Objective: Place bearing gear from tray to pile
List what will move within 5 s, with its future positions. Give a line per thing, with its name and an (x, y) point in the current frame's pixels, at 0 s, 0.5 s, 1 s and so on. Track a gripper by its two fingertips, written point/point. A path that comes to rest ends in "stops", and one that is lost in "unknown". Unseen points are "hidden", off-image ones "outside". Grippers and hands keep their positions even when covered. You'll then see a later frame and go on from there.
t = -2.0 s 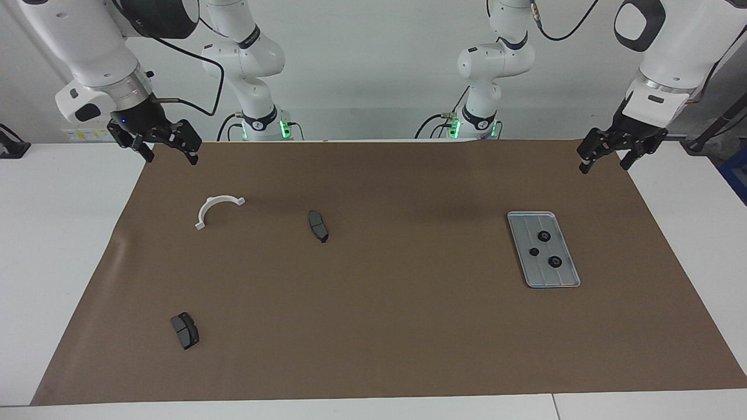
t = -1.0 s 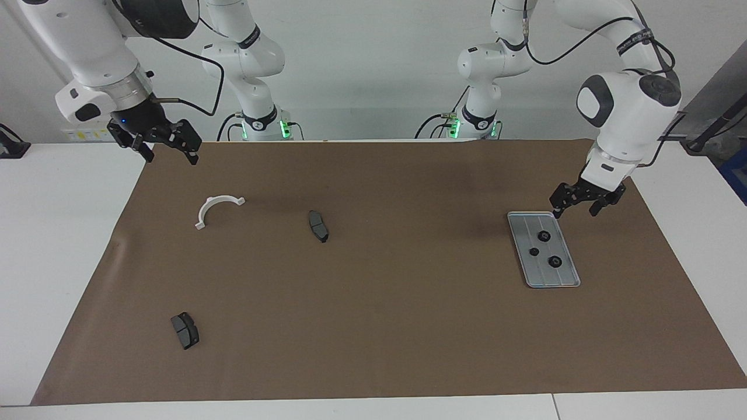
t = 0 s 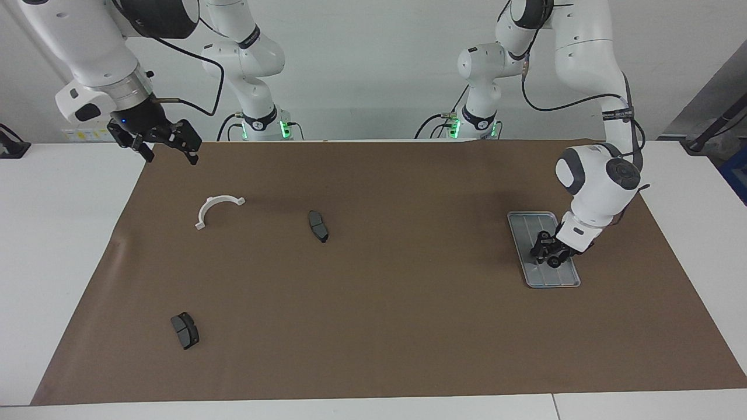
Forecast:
black bearing gear: (554, 261) (554, 261) (553, 263) (516, 263) (430, 249) (385, 237) stops
robot's left gripper: (541, 262)/(563, 261) (545, 266)/(561, 265) (549, 267)/(560, 266) (535, 268)/(547, 266) (423, 251)/(435, 249) (376, 237)/(388, 236) (382, 246)/(409, 242) (489, 264)/(511, 261) (526, 256)/(548, 256) (525, 253)/(543, 252) (531, 253)/(543, 252)
robot's right gripper: (152, 159)/(193, 161) (152, 159)/(193, 161) (152, 159)/(193, 161) (148, 162)/(189, 165) (149, 162)/(190, 164) (152, 165)/(193, 168) (171, 176)/(213, 177) (279, 210)/(317, 210) (338, 229)/(372, 229) (363, 240)/(394, 240) (367, 240)/(397, 240)

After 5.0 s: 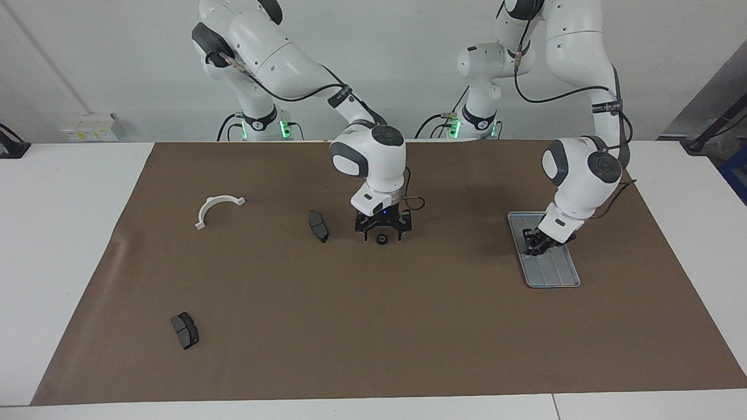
black bearing gear: (382, 239) (382, 239) (382, 239) (382, 239) (381, 240) (351, 245) (281, 257) (246, 259) (236, 260) stops
small black bearing gear: (533, 251) (533, 251) (533, 251) (521, 252) (493, 250) (456, 249) (401, 249) (390, 249) stops
robot's left gripper: (531, 253)/(542, 252) (531, 253)/(540, 252) (534, 254)/(542, 254) (524, 254)/(532, 253) (498, 253)/(506, 251) (449, 247)/(457, 245) (390, 244)/(398, 243) (378, 244)/(407, 240) (473, 262)/(502, 254) (535, 249)/(565, 246) (529, 242)/(557, 240)
robot's right gripper: (367, 240)/(397, 240) (369, 240)/(394, 240) (373, 241)/(392, 240) (376, 242)/(393, 241) (378, 243)/(390, 242) (354, 243)/(366, 244) (276, 260)/(289, 260) (236, 261)/(249, 260) (226, 260)/(239, 259) (227, 256)/(261, 253) (302, 239)/(336, 238)

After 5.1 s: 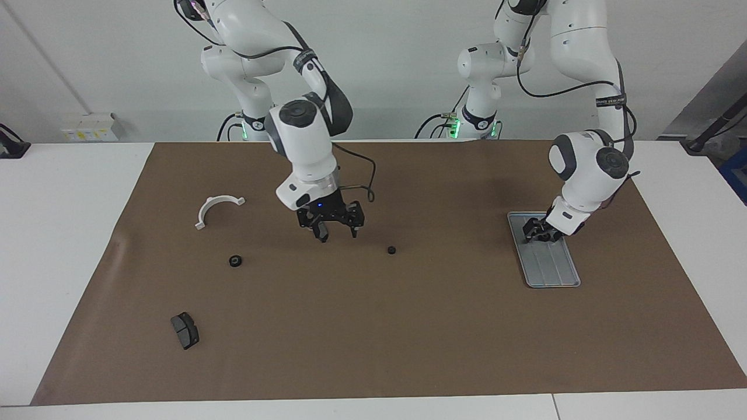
small black bearing gear: (391, 250) (391, 250) (391, 250) (391, 250) (391, 250) (386, 253) (342, 247) (284, 268) (264, 289) (264, 299) (265, 299)
black bearing gear: (544, 236) (544, 236) (534, 237) (500, 240) (443, 238) (425, 251) (414, 258) stops
robot's left gripper: (529, 241)/(556, 240) (538, 241)/(549, 241) (540, 243)/(551, 242) (501, 246)/(512, 244) (439, 243)/(450, 242) (423, 256)/(435, 254) (407, 255)/(424, 252) (443, 261)/(464, 255) (556, 221)/(579, 215) (569, 162)/(598, 157) (549, 166)/(580, 164)
robot's right gripper: (316, 236)/(349, 236) (367, 242)/(399, 244) (375, 251)/(405, 252) (380, 253)/(400, 254) (385, 254)/(396, 254) (381, 255)/(390, 256) (338, 250)/(347, 251) (270, 275)/(280, 275) (255, 299)/(263, 300) (249, 299)/(272, 300) (285, 269)/(320, 269)

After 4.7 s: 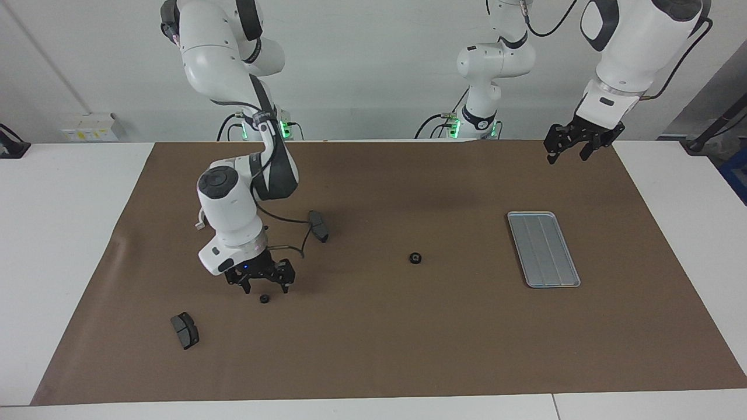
black bearing gear: (414, 258) (414, 258) (414, 258) (414, 258) (414, 258) (414, 258) (414, 258) (414, 259) (361, 256) (290, 253) (265, 253)
robot's right gripper: (251, 290)/(285, 290) (323, 253)/(358, 254) (379, 245)/(412, 248) (398, 252)/(430, 251) (396, 258)/(427, 256) (401, 256)/(427, 255) (407, 257)/(422, 257) (408, 258)/(419, 258) (360, 250)/(373, 251) (266, 251)/(279, 251) (251, 251)/(263, 251)

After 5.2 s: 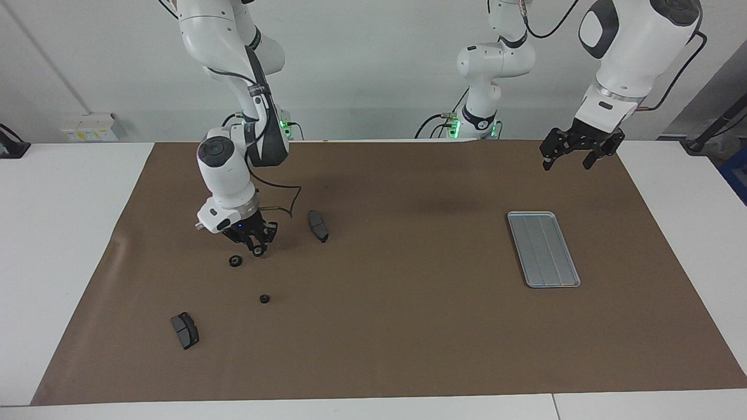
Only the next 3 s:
robot's right gripper: (252, 247)/(264, 247) (236, 245)/(269, 247) (194, 226)/(231, 231) (160, 177)/(199, 183) (158, 160)/(199, 165) (156, 160)/(196, 165) (154, 154)/(194, 159)

